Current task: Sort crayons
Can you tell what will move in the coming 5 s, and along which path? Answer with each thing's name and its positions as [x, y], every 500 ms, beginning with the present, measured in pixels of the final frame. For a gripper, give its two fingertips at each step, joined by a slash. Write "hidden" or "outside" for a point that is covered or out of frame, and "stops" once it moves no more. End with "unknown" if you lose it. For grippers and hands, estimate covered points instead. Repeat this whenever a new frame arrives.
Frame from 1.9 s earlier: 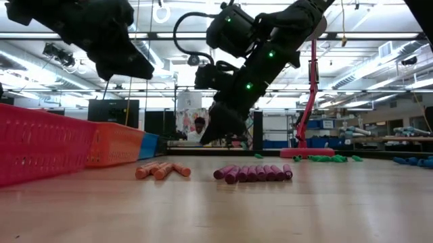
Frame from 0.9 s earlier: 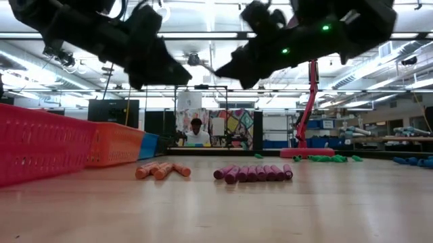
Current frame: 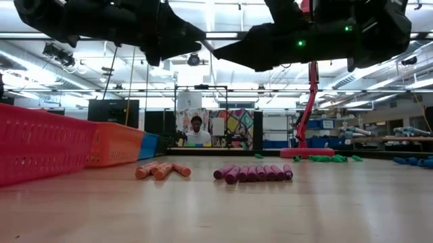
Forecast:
grey crayon: [208, 47] [208, 46] [207, 48] [206, 71] [180, 89] [154, 105] [130, 118] hidden hidden hidden hidden
robot's left gripper: [201, 47]/[205, 36] [203, 41]/[205, 35] [204, 39]/[204, 37] [201, 59]/[202, 57] [179, 81]/[180, 78] [154, 97]/[155, 95] [131, 115]/[134, 114] [116, 133]/[119, 132] [114, 135]/[118, 133] [124, 121]/[130, 118] [157, 83]/[159, 80]
robot's right gripper: [215, 53]/[215, 53] [214, 53]/[214, 53] [212, 54]/[213, 54] [211, 63]/[215, 63] [213, 78]/[217, 77] [213, 80]/[217, 79] [213, 81]/[217, 80] [213, 82]/[217, 81] [213, 83]/[217, 82] [214, 87]/[218, 86] [201, 107]/[205, 108]

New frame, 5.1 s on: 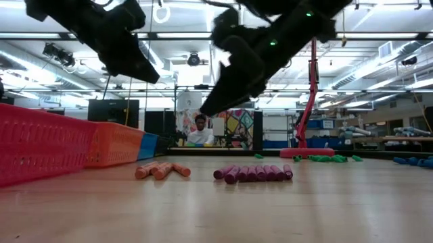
orange crayon: [181, 169] [181, 169] [181, 169] [183, 169] [190, 169] [191, 166] [186, 155] [181, 144] [218, 82] [197, 45] hidden
orange crayon: [159, 169] [159, 169] [159, 169] [159, 169] [159, 169] [157, 169] [148, 170] [139, 171] stops
orange crayon: [147, 171] [147, 171] [147, 171] [147, 171] [147, 171] [143, 171] [125, 172] [108, 173] stops
orange crayon: [147, 167] [147, 167] [147, 167] [147, 167] [147, 167] [144, 167] [124, 167] [104, 167] stops
purple crayon: [288, 171] [290, 172] [296, 172] stops
robot's left gripper: [156, 81]/[157, 78] [148, 70]/[148, 63] [137, 67]/[135, 57] [135, 70]/[133, 61] [135, 70]/[133, 61] [135, 70]/[133, 61] [134, 70]/[133, 61] [150, 80]/[147, 75] [163, 60]/[162, 53] [165, 52]/[163, 44] outside
robot's right gripper: [202, 114]/[206, 115] [181, 137]/[190, 137] [178, 152]/[189, 150] [181, 158]/[191, 156] [186, 170]/[196, 168] [200, 175]/[204, 175] [199, 170]/[201, 170] [191, 145]/[193, 144] [223, 85]/[225, 84] [205, 50]/[207, 49] outside

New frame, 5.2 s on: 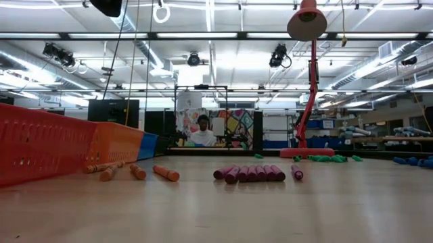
orange crayon: hidden hidden hidden hidden [60, 46] [9, 80] hidden hidden hidden hidden hidden
robot's left gripper: outside outside outside outside [56, 33]/[51, 23] [14, 91]/[9, 82] outside [21, 74]/[7, 57] [52, 90]/[41, 82] [66, 87]/[57, 80] [63, 86]/[54, 78]
robot's right gripper: outside outside outside outside [163, 32]/[177, 38] [165, 36]/[178, 42] [165, 36]/[178, 42] [165, 36]/[178, 42] [163, 76]/[176, 83] [148, 124]/[164, 122] [153, 161]/[170, 155]

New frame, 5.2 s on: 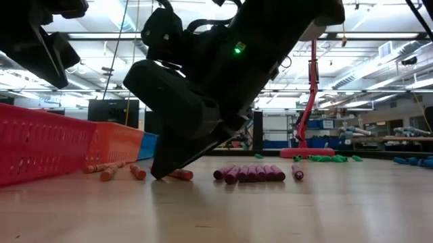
orange crayon: [173, 173] [154, 173] [165, 172] [181, 124] [178, 52] [166, 7] [160, 0] [152, 1] [139, 6] [88, 26] [7, 54]
orange crayon: [137, 171] [118, 171] [70, 175] [58, 176] stops
orange crayon: [109, 173] [108, 173] [67, 174] [56, 174] stops
robot's left gripper: [64, 86]/[54, 78] [64, 86]/[54, 79] [64, 86]/[54, 78] [99, 80]/[93, 75] [122, 48]/[114, 35] [130, 0]/outside outside outside outside [85, 13]/[79, 5] [7, 61]/outside
robot's right gripper: [158, 176]/[174, 168] [166, 188]/[172, 186] [171, 181]/[173, 181] [188, 131]/[190, 130] [189, 54]/[191, 53] outside outside outside outside/[137, 0] [135, 17]/[154, 18] [152, 50]/[167, 48]

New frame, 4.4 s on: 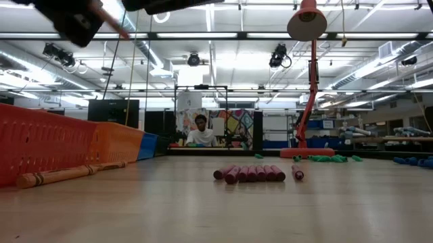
orange crayon: [108, 19] [7, 54] hidden hidden hidden hidden hidden hidden hidden hidden hidden
orange crayon: [58, 176] [58, 176] [58, 176] [65, 176] [86, 177] [111, 178] [137, 179] [161, 179] [184, 180] [194, 179] [198, 178]
orange crayon: [56, 174] [56, 174] [56, 174] [61, 174] [72, 175] stops
robot's left gripper: [99, 6]/outside [16, 41]/[7, 32] outside outside outside [22, 117]/outside [77, 86]/[53, 68] stops
robot's right gripper: [130, 8]/[149, 11] [152, 44]/[167, 42] [163, 94]/[176, 90] [156, 97]/[170, 93] [154, 99]/[168, 95] [123, 134]/[141, 132] [132, 141]/[149, 136] [145, 157]/[161, 149] [166, 166]/[181, 157] [199, 183]/[213, 178] [211, 186]/[218, 182]

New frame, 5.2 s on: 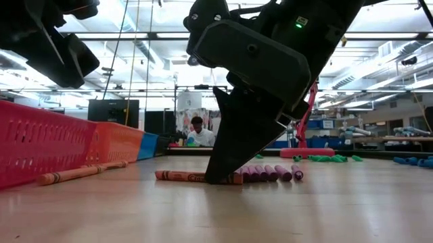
orange crayon: [199, 178] [193, 171] [175, 119] [155, 56] [139, 22] [133, 31] [93, 48] [3, 76] hidden hidden hidden
robot's left gripper: [79, 84]/[56, 67] [73, 83]/[48, 64] [99, 72]/[79, 56] [122, 39]/[104, 21] [128, 24]/[110, 3] [123, 16]/[117, 9] [106, 38]/[99, 32] [11, 54]/outside outside outside outside
robot's right gripper: [215, 186]/[219, 183] [205, 175]/[206, 174] [182, 122]/[184, 122] [168, 41]/[170, 41] [146, 25]/[149, 25] [138, 30]/[141, 31] [123, 31]/[139, 36] [125, 34]/[143, 38] [128, 38]/[145, 41] [126, 37]/[144, 41] [122, 38]/[140, 42]

